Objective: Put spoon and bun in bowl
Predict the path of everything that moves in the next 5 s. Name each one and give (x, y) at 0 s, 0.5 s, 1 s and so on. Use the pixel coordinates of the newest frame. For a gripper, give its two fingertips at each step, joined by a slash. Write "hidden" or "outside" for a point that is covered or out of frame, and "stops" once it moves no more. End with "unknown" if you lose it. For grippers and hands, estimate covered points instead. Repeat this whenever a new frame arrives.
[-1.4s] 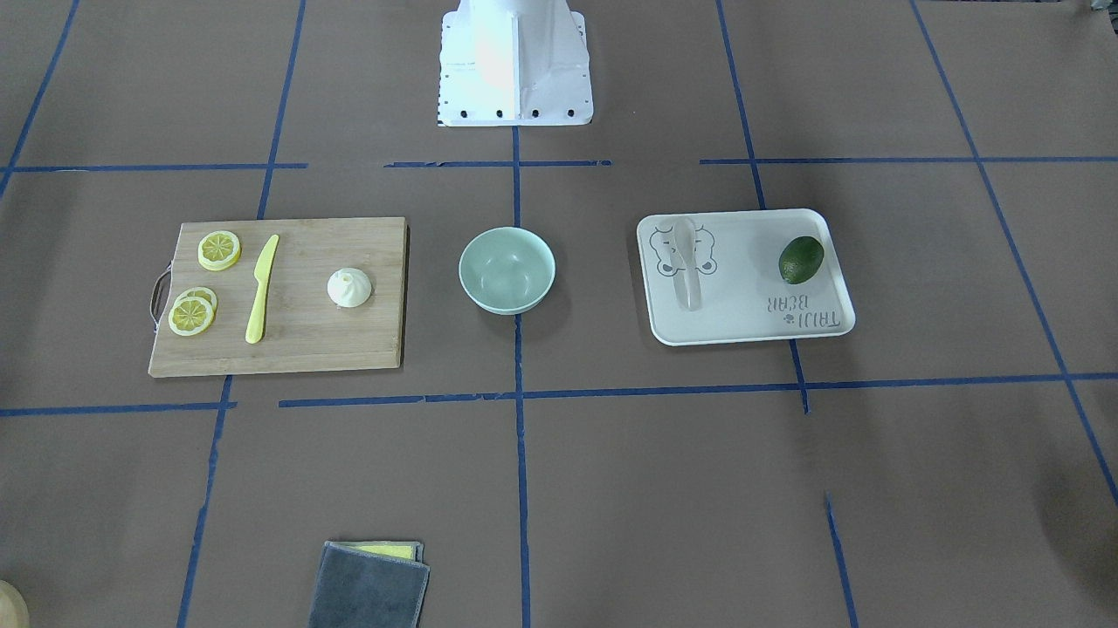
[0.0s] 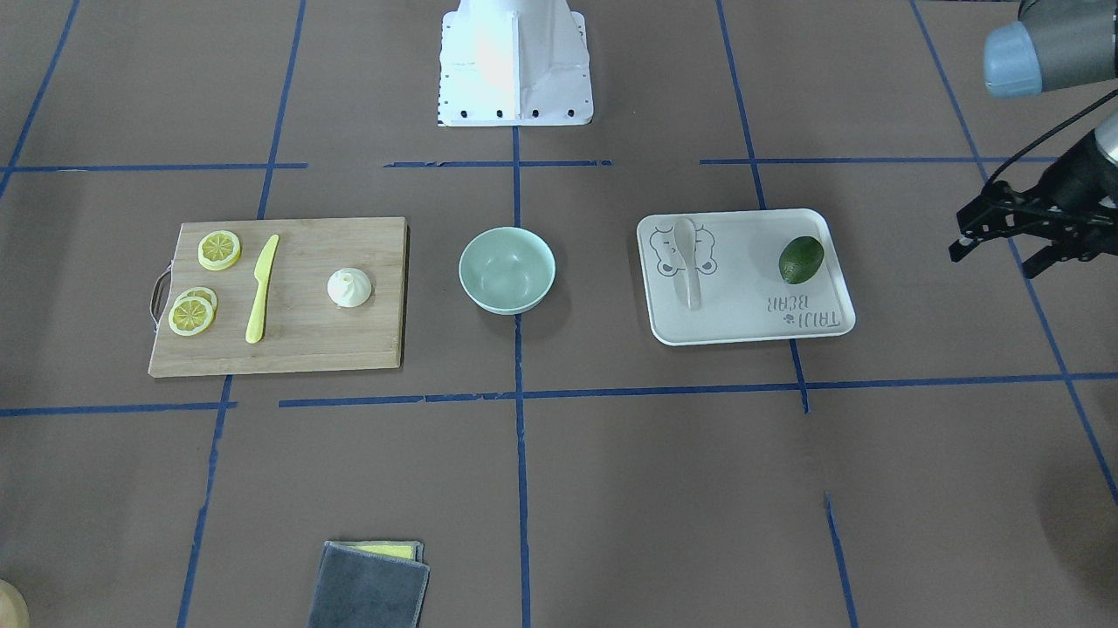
white spoon: (687, 260) (687, 260) (687, 260) (687, 260) (687, 260) (687, 260) (687, 260) (681, 256) (653, 236) (619, 228) (569, 251)
robot's left gripper: (1028, 273)/(959, 256) (868, 273)/(802, 261) (750, 271)/(691, 270) (731, 282)/(679, 283) (720, 281)/(676, 282) (714, 281)/(678, 281) (709, 280)/(681, 281) (699, 278)/(690, 279) (695, 260)/(685, 261) (629, 258)/(619, 259) (567, 271)/(557, 273)
robot's right gripper: outside outside outside outside (2, 247)/outside (46, 248)/outside (105, 257)/(32, 262) (198, 266)/(127, 269) (277, 270)/(209, 273) (347, 272)/(284, 273) (376, 278)/(316, 279)

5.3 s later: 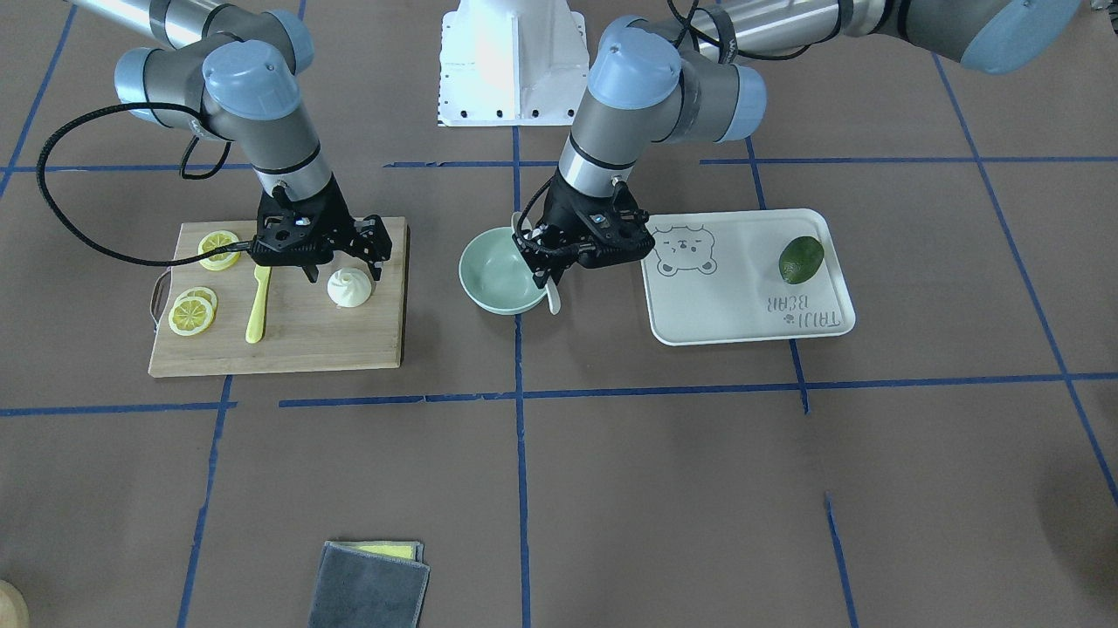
white spoon: (538, 265) (526, 273) (518, 279) (515, 284) stops
white bun: (349, 288) (353, 289) (362, 288) (383, 284) (403, 280) (445, 275) (499, 269) (516, 267) stops
robot's left gripper: (542, 286)/(532, 288) (534, 287)/(524, 289) (536, 289)/(516, 292) (558, 281)/(502, 288) (627, 281)/(565, 283) (786, 298)/(715, 292) (927, 318)/(846, 309) (1008, 321)/(922, 310) (1061, 318)/(972, 307) outside/(1105, 292) outside
robot's right gripper: (378, 282)/(322, 283) (374, 286)/(333, 287) (361, 287)/(351, 287) (364, 285)/(356, 286) (390, 278)/(383, 279) (472, 276)/(465, 277) (512, 267)/(505, 268) (536, 254)/(482, 262) (533, 250)/(470, 259) (453, 237)/(383, 248) (249, 256)/(171, 268)

